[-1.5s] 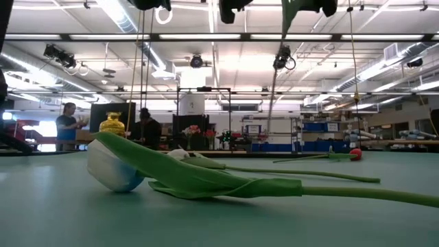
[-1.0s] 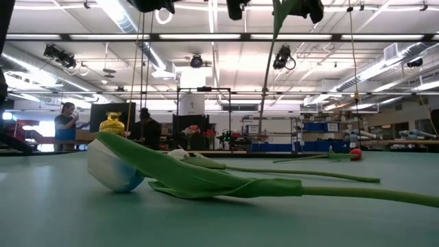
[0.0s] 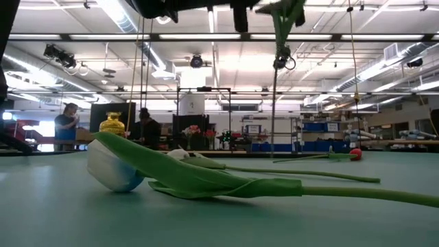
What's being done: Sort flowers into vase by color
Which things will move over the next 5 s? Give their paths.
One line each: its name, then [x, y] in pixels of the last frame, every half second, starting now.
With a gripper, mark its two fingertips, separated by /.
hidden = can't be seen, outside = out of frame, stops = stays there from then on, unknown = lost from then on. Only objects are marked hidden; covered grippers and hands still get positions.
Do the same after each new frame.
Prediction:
tulip with long green stem and leaves: [279, 60] [275, 45] [272, 29] [267, 32] [264, 38] [285, 34] [316, 19] [335, 10] hidden hidden hidden
robot's left gripper: outside outside outside outside outside [208, 0]/outside [170, 22]/[167, 5] outside stops
robot's right gripper: outside/[255, 11] outside outside outside/[264, 16] [260, 14]/[260, 14] [280, 12]/[280, 12] outside outside outside outside outside

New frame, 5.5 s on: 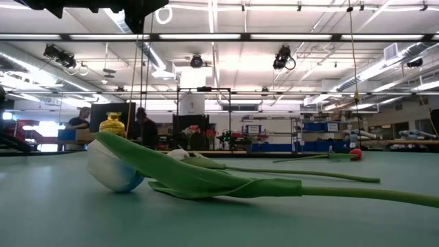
robot's right gripper: outside outside outside outside outside outside outside outside outside [226, 76]/[235, 93] [216, 129]/[227, 143]

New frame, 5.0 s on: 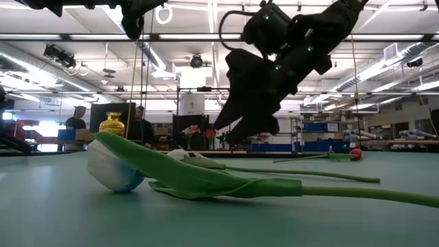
white tulip: [261, 167] [261, 167] [250, 164] [203, 111] [189, 75] [185, 48] [176, 30] [160, 32] [147, 36] [142, 37] [142, 38]
robot's left gripper: outside [169, 14]/outside [167, 29]/[167, 8] [154, 27]/[154, 6] [117, 6]/outside [124, 16]/[123, 4] [125, 16]/[126, 4] [121, 19]/[123, 8] [117, 28]/[121, 20] [130, 28]/[136, 21] [138, 19]/[144, 11]
robot's right gripper: [216, 129]/[227, 143] [215, 167]/[223, 170] [216, 169]/[217, 169] [183, 103]/[184, 103] [169, 38]/[169, 38] [170, 18]/[171, 18] [183, 17]/[184, 17] [158, 15]/[158, 15] [146, 30]/[146, 30] [137, 19]/[137, 19] [138, 13]/[138, 13]

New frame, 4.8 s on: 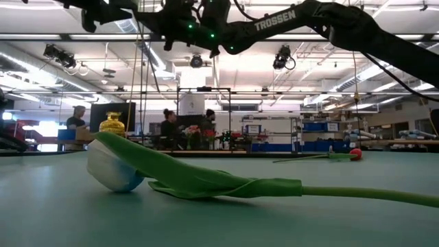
white tulip: [141, 36] [143, 40] [131, 54] [129, 59] [128, 61] [121, 58] [121, 63] [122, 62] [119, 65] [117, 81] [118, 96]
robot's left gripper: [133, 17]/[139, 8] [141, 17]/[142, 15] [134, 40]/[134, 40] [136, 54]/[136, 53] [133, 58]/[134, 58] [128, 41]/[128, 40] [128, 48]/[129, 48] [129, 42]/[130, 42] [127, 51]/[128, 51] [123, 67]/[127, 66] [99, 83]/[114, 80]
robot's right gripper: [137, 14]/[137, 14] [142, 18]/[142, 19] [155, 32]/[154, 41] [161, 24]/[159, 33] [163, 31]/[162, 40] [168, 37]/[167, 45] [168, 36]/[167, 45] [168, 36]/[167, 45] [169, 37]/[168, 46] [171, 55]/[173, 64] [202, 93]/[208, 98]

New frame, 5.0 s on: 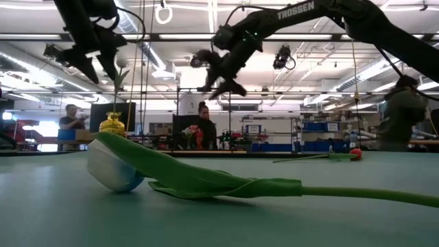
red tulip: [324, 156] [324, 156] [324, 156] [324, 156] [324, 156] [324, 156] [324, 156] [324, 156] [324, 156] [326, 156] [282, 130]
robot's left gripper: [99, 83]/[114, 80] [82, 62]/[99, 58] [74, 45]/[92, 38] [78, 46]/[94, 40] [80, 45]/[89, 35] [86, 45]/[93, 33] [99, 50]/[105, 38] [100, 50]/[108, 38] [101, 51]/[111, 40] [102, 51]/[113, 40] [104, 48]/[113, 36]
robot's right gripper: [202, 93]/[208, 98] [272, 121]/[281, 120] [285, 138]/[294, 136] [244, 126]/[253, 127] [255, 129]/[267, 126] [288, 119]/[304, 116] [289, 121]/[300, 123] [312, 142]/[321, 143] [322, 149]/[331, 150] [328, 160]/[334, 161] [287, 143]/[288, 144]

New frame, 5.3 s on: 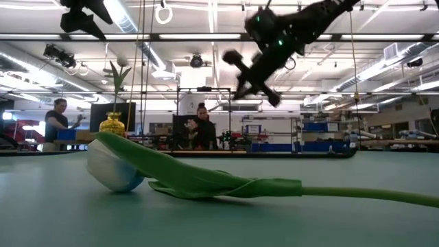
white tulip: [117, 97] [117, 97] [117, 97] [117, 97] [117, 97] [117, 97] [117, 97] [127, 102] [144, 110] [145, 108] [117, 96]
red tulip: [235, 97] [193, 16] [189, 11] [184, 5] [171, 6] [131, 24] [109, 44] [108, 55] [111, 61] [109, 62] [105, 60]
robot's left gripper: [104, 40]/[111, 25] [126, 7]/outside outside outside outside [133, 15]/[133, 14] [115, 34]/[116, 34] [115, 36]/[115, 36] [114, 45]/[114, 45] [113, 54]/[114, 54] [106, 40]/[108, 40]
robot's right gripper: [234, 102]/[235, 102] [189, 17]/[189, 17] outside outside outside [185, 18]/[189, 32] [186, 19]/[189, 33] [186, 20]/[189, 33] [188, 23]/[191, 36] [188, 23]/[192, 36] [191, 26]/[194, 38]

